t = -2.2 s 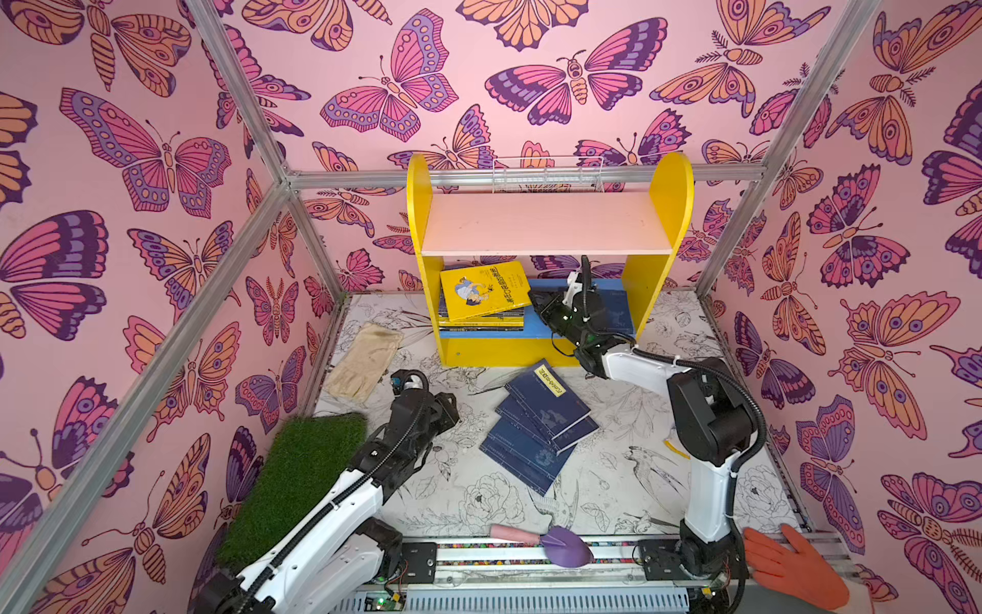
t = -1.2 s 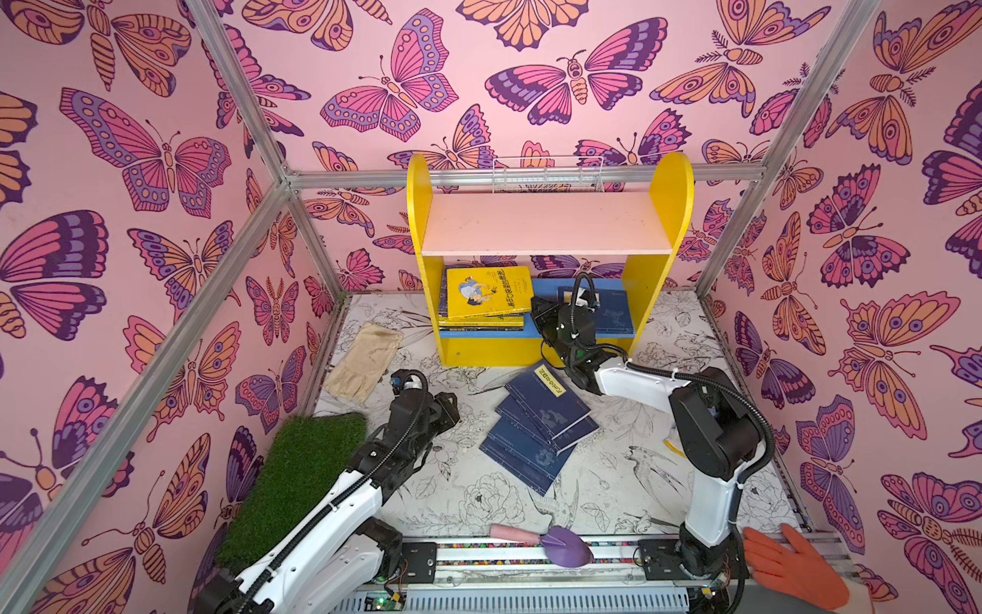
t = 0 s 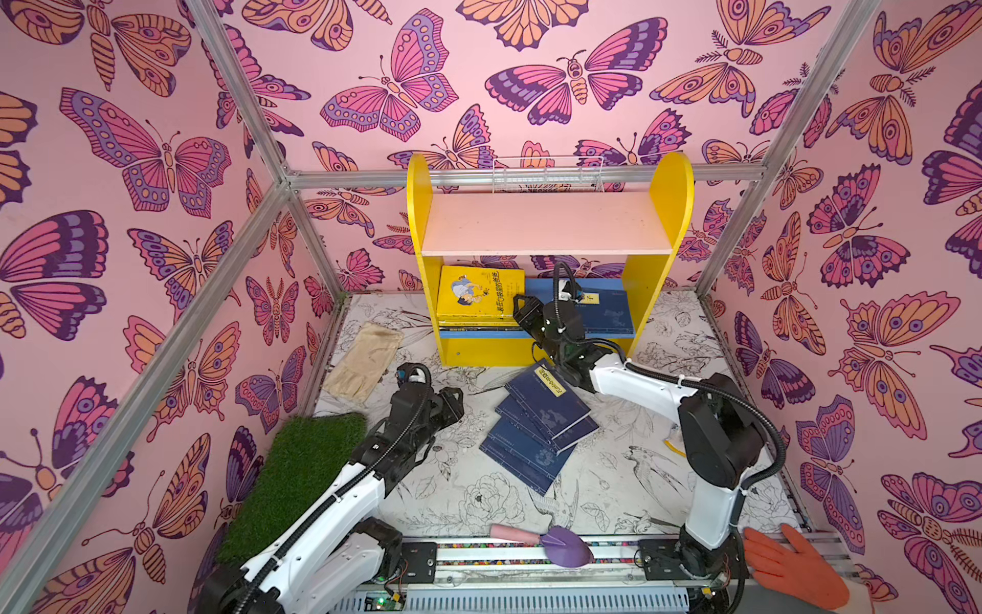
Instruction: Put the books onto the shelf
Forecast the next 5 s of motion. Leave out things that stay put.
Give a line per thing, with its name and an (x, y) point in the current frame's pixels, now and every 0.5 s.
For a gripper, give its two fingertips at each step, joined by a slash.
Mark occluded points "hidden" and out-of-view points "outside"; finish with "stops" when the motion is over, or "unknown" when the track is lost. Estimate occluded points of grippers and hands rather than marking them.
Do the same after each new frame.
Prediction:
robot's left gripper: (443, 400)/(460, 391) (446, 390)/(462, 381) (438, 403)/(452, 390) (432, 408)/(447, 395) (431, 409)/(446, 396) (431, 410)/(446, 397) (431, 411)/(447, 398) (432, 411)/(447, 398) (437, 411)/(455, 400) (485, 391)/(505, 387) (495, 384)/(515, 382)
robot's right gripper: (516, 296)/(527, 306) (528, 297)/(542, 299) (484, 328)/(491, 324) (479, 322)/(486, 320) (476, 321)/(482, 318) (478, 319)/(484, 317) (474, 321)/(480, 318) (468, 316)/(473, 314) (511, 330)/(524, 327) (594, 413)/(604, 429) (588, 402)/(597, 416)

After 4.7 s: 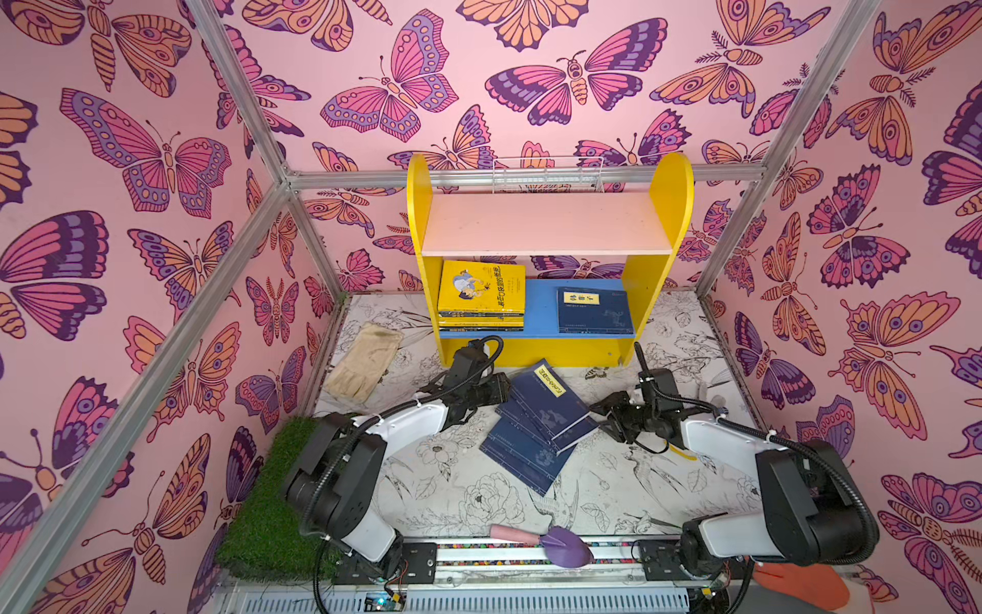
navy book with yellow label: (548, 399) (548, 399) (549, 401) (552, 405) (546, 408) (539, 380) (539, 334) (549, 315) (563, 299) (572, 291) (563, 312)
robot's left gripper: (492, 388)/(512, 384) (497, 388)/(517, 386) (506, 388)/(524, 386) (519, 378)/(523, 377) (518, 386)/(521, 386) (499, 354)/(501, 354) (498, 325)/(500, 324) (498, 315)/(499, 314) (497, 326)/(504, 322) (476, 342)/(490, 326) (502, 357)/(514, 345)
robot's right gripper: (589, 408)/(597, 424) (589, 399)/(600, 411) (574, 406)/(586, 416) (574, 407)/(585, 417) (577, 406)/(589, 415) (572, 386)/(580, 392) (563, 373)/(566, 377) (555, 359)/(555, 365) (569, 343)/(569, 344) (593, 327)/(594, 327) (589, 342)/(589, 343)

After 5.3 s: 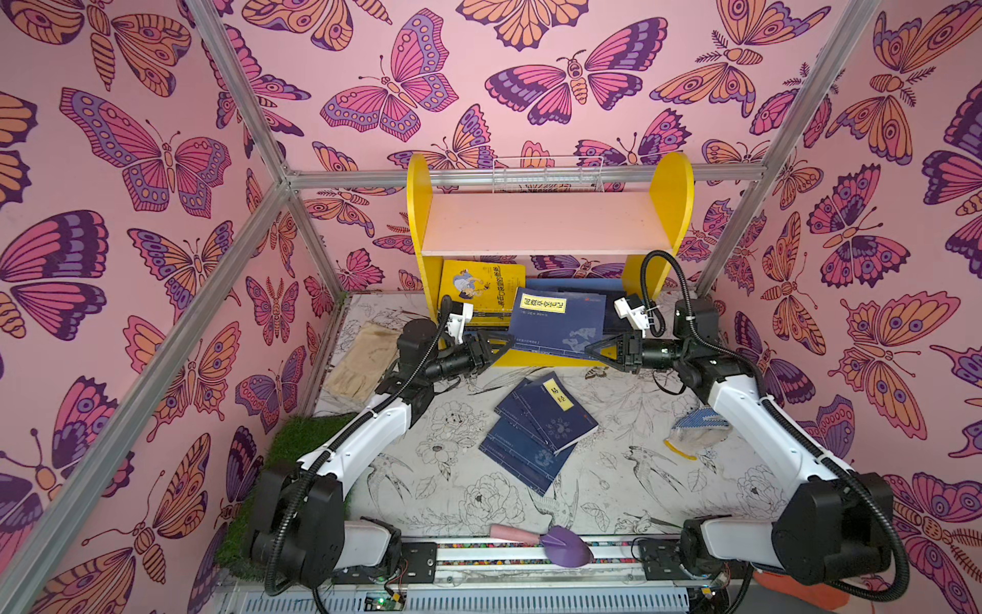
navy book with yellow label: (557, 324) (561, 325) (580, 318) (591, 301) (598, 301) (597, 304) stops
robot's left gripper: (507, 349)/(515, 341) (526, 343)/(528, 342) (554, 333)/(556, 333) (572, 318)/(574, 317) (584, 314)/(586, 314) (573, 318)/(597, 311) (558, 321)/(592, 312) (562, 315)/(598, 312) (534, 341)/(572, 351) (521, 393)/(554, 402) (517, 388)/(546, 396)
robot's right gripper: (586, 350)/(586, 351) (587, 352)/(587, 353) (640, 325)/(647, 334) (652, 337)/(659, 348) (651, 341)/(658, 351) (651, 341)/(658, 351) (651, 346)/(659, 356) (650, 356)/(659, 366) (588, 418)/(602, 423) (571, 447)/(589, 458) (570, 428)/(583, 439)

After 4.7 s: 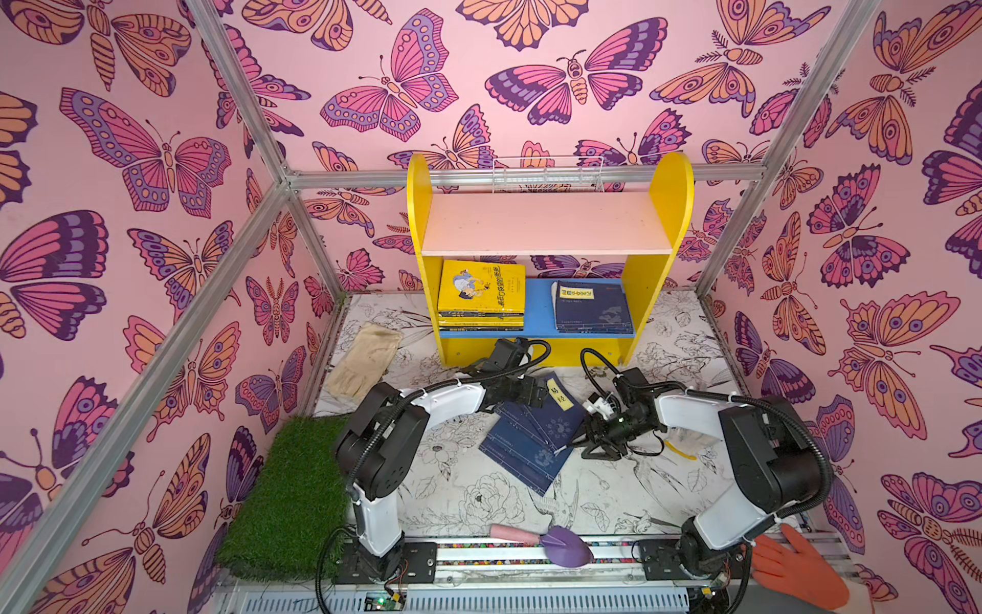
navy book with yellow label: (554, 411) (552, 407) (566, 404) (572, 404) (565, 407) (562, 411) (562, 413) (565, 414) (569, 413) (568, 411) (561, 402)
navy book with yellow label: (539, 419) (540, 421) (560, 416) (568, 414) (562, 417) stops
lighter blue book: (528, 451) (531, 447) (558, 447) (567, 451) stops
robot's left gripper: (516, 386)/(549, 393) (520, 393)/(543, 401) (528, 404)/(548, 412) (514, 396)/(540, 400) (512, 394)/(537, 395) (509, 410)/(532, 409) (523, 410)/(535, 410) (532, 408)/(534, 408) (535, 408)/(537, 409) (535, 407)/(537, 407) (513, 399)/(538, 398)
robot's right gripper: (567, 446)/(583, 457) (573, 415)/(584, 427) (588, 396)/(595, 403) (601, 397)/(604, 399) (594, 405)/(596, 406) (590, 407)/(592, 409) (589, 409)/(591, 410) (588, 413)/(597, 418) (595, 409)/(608, 415) (600, 407)/(604, 408) (590, 395)/(591, 396)

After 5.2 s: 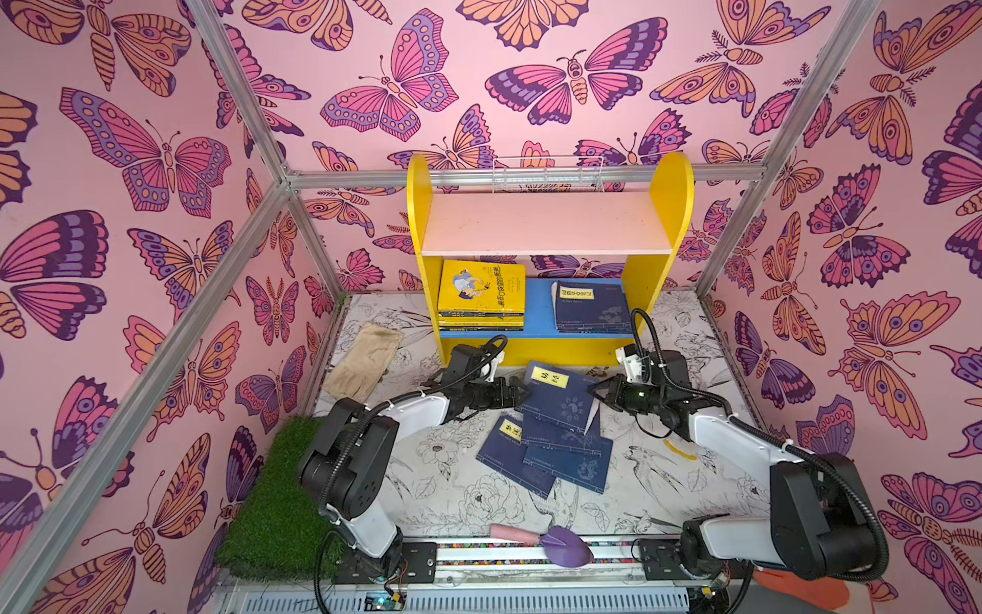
navy book with yellow label: (557, 396) (555, 396) (555, 392) (554, 388) (555, 359) (565, 335) (574, 328) (569, 322) (570, 324) (589, 314) (598, 307)
robot's left gripper: (507, 398)/(532, 394) (508, 410)/(531, 406) (523, 408)/(528, 407) (522, 394)/(524, 393) (520, 367)/(522, 367) (529, 350)/(531, 349) (537, 348)/(539, 348) (523, 353)/(538, 347) (537, 352)/(539, 352) (567, 344)/(569, 344) (574, 325)/(577, 324)
robot's right gripper: (588, 390)/(588, 390) (583, 389)/(584, 390) (583, 394)/(584, 394) (587, 391)/(595, 397) (585, 378)/(594, 384) (581, 369)/(586, 374) (590, 351)/(591, 351) (588, 342)/(589, 343) (585, 346)/(585, 346) (645, 345)/(650, 355) (645, 364)/(651, 375)

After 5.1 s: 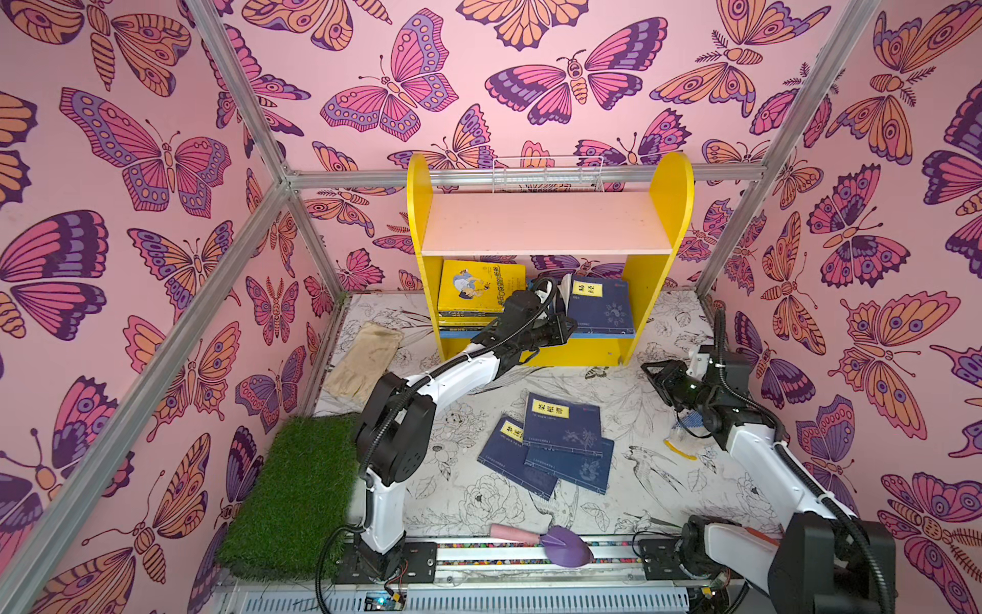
robot's left gripper: (575, 325)/(578, 324) (572, 320)/(575, 320) (572, 319)/(574, 318) (576, 319)/(579, 318) (563, 319)/(586, 311) (555, 316)/(588, 313) (550, 314)/(585, 323) (555, 324)/(585, 338) stops

